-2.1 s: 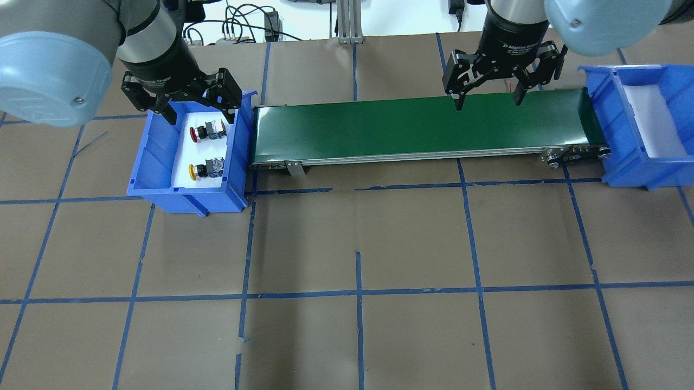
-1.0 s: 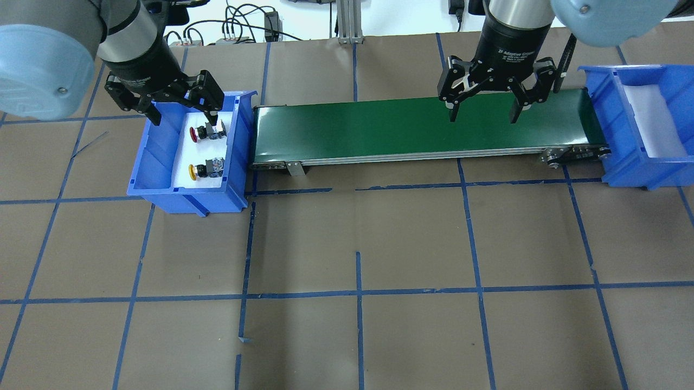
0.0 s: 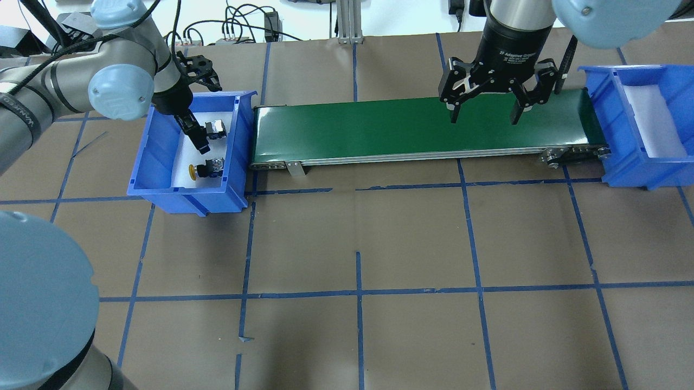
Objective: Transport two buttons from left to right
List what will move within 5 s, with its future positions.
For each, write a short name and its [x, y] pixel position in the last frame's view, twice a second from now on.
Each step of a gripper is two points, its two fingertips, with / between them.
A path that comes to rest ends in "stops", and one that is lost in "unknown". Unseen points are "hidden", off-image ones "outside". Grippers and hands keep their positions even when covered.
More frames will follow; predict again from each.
yellow push button: [206, 169] [206, 169] [206, 169] [201, 157] [190, 134] [195, 113] [234, 104] [293, 118] [306, 128] [311, 131] [315, 130]
robot's left gripper: [188, 126]/[204, 150] [190, 140]/[204, 163] [199, 153]/[211, 175] [204, 162]/[212, 178] [191, 135]/[202, 144] [199, 108]/[216, 114] [256, 104]/[275, 103] [290, 123]/[308, 120] [293, 128]/[312, 125] [270, 114]/[310, 110] [207, 97]/[249, 100]
robot's right gripper: [455, 119]/[510, 121] [456, 121]/[511, 123] [458, 121]/[513, 123] [460, 123]/[516, 124] [461, 123]/[517, 124] [461, 122]/[517, 124] [461, 122]/[517, 124] [461, 123]/[516, 124] [458, 122]/[514, 123] [458, 123]/[513, 122] [477, 119]/[534, 113]

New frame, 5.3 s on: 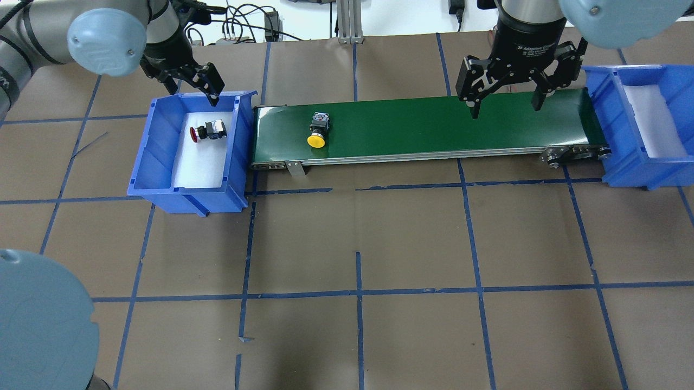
yellow push button: [318, 130] [322, 130] [327, 130] [332, 130] [337, 129] [343, 129] [348, 128] [353, 128] [357, 128] [360, 128] [365, 128]
red push button: [208, 131] [208, 131] [208, 131] [204, 121] [200, 111] [204, 104] [244, 113] [281, 123] [286, 128] [290, 131] [294, 131]
robot's left gripper: [177, 92]/[216, 102] [175, 100]/[197, 122] [198, 107]/[205, 133] [206, 119]/[209, 139] [206, 118]/[210, 129] [190, 92]/[204, 100] [245, 101]/[264, 102] [274, 121]/[291, 120] [276, 130]/[294, 129] [258, 116]/[299, 114] [222, 135]/[270, 133]
robot's right gripper: [475, 114]/[531, 107] [456, 115]/[510, 110] [452, 123]/[505, 120] [453, 123]/[505, 121] [453, 125]/[506, 122] [454, 126]/[506, 123] stops

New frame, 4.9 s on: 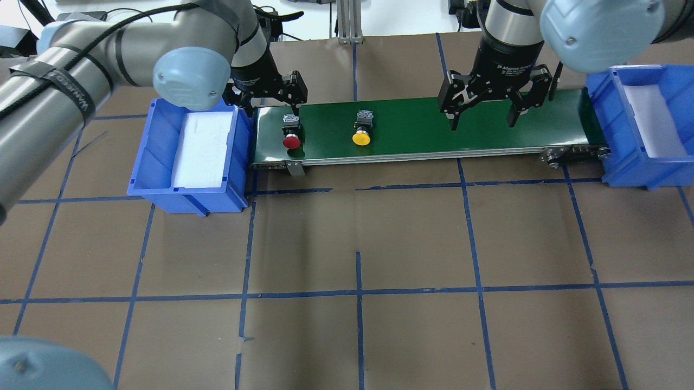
yellow push button: [362, 128] [370, 128] [374, 127] [378, 127] [384, 127] [390, 127] [396, 126] [401, 126] [405, 126] [410, 125] [417, 125]
red push button: [292, 131] [300, 131] [304, 130] [307, 130] [312, 130] [318, 130] [324, 130] [329, 130] [334, 129] [339, 129] [345, 129]
robot's left gripper: [236, 121]/[282, 120] [186, 149]/[239, 145] [183, 129]/[236, 123] [181, 115]/[233, 109] [174, 116]/[227, 110] [182, 121]/[233, 115] [179, 121]/[231, 116] [172, 110]/[224, 104] [177, 101]/[227, 94] [184, 100]/[233, 94] [164, 103]/[218, 97]

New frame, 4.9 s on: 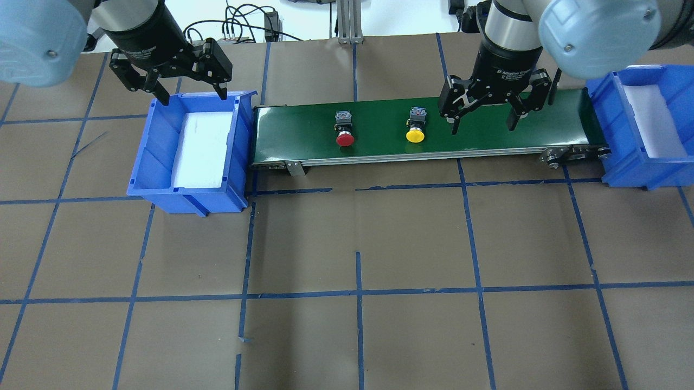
yellow push button: [415, 125] [421, 125] [425, 124] [433, 124] [438, 124] [444, 124] [448, 123] [454, 122] [473, 101] [537, 58] [605, 54]
red push button: [344, 129] [350, 128] [352, 128] [360, 128] [366, 127] [371, 127] [376, 127] [383, 127] [387, 126] [393, 126] [396, 126]
robot's left gripper: [171, 100]/[224, 95] [156, 107]/[212, 101] [154, 110]/[211, 104] [173, 116]/[228, 112] [176, 119]/[231, 116] [176, 119]/[231, 116] [174, 120]/[229, 116] [169, 117]/[225, 113] [166, 116]/[221, 111] stops
robot's right gripper: [455, 130]/[507, 127] [454, 129]/[506, 127] [447, 106]/[496, 104] [436, 93]/[477, 92] [430, 111]/[469, 110] [430, 115]/[467, 114] [433, 116]/[469, 115] [444, 116]/[462, 116] [458, 87]/[476, 85] [536, 47]/[555, 45] [634, 52]/[653, 50]

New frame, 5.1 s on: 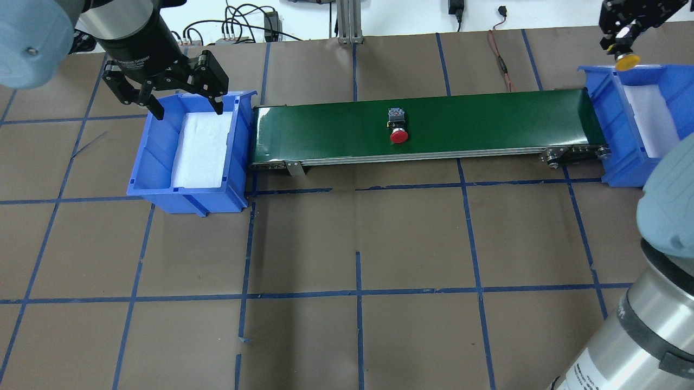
yellow push button: [622, 53] [666, 93] [664, 98] [650, 105] [644, 108] [644, 108] [644, 108] hidden hidden hidden [644, 108]
red push button: [397, 126] [405, 125] [412, 125] [415, 125] [422, 124] [429, 124] [436, 124] [442, 123] [455, 116] [476, 103] [498, 90]
robot's left gripper: [158, 112]/[213, 107] [144, 114]/[198, 106] stops
robot's right gripper: [647, 60]/[666, 58] [657, 89]/[674, 87] [651, 93]/[667, 91] [640, 90]/[662, 88] [628, 59]/[655, 55] [545, 58]/[576, 51] [467, 71]/[502, 61] [431, 97]/[468, 89] [430, 111]/[466, 106] [450, 113]/[468, 112] [489, 80]/[507, 79]

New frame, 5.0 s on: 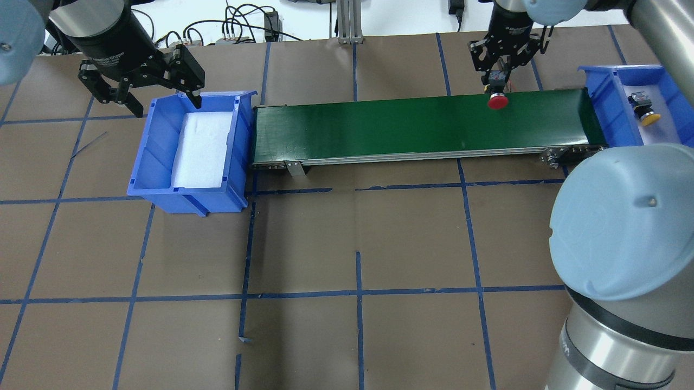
red push button: [497, 90] [576, 86] [652, 83] [653, 99] [654, 115] [654, 122] [646, 124] [636, 126] hidden hidden hidden
robot's right gripper: [488, 81]/[506, 79] [590, 56]/[609, 52] [638, 73]/[655, 69] [636, 98]/[652, 95] [638, 111]/[654, 108] [641, 114]/[656, 112] [634, 118]/[649, 116] [634, 108]/[653, 104] [638, 93]/[675, 86] [604, 67]/[646, 55] [507, 70]/[552, 52]

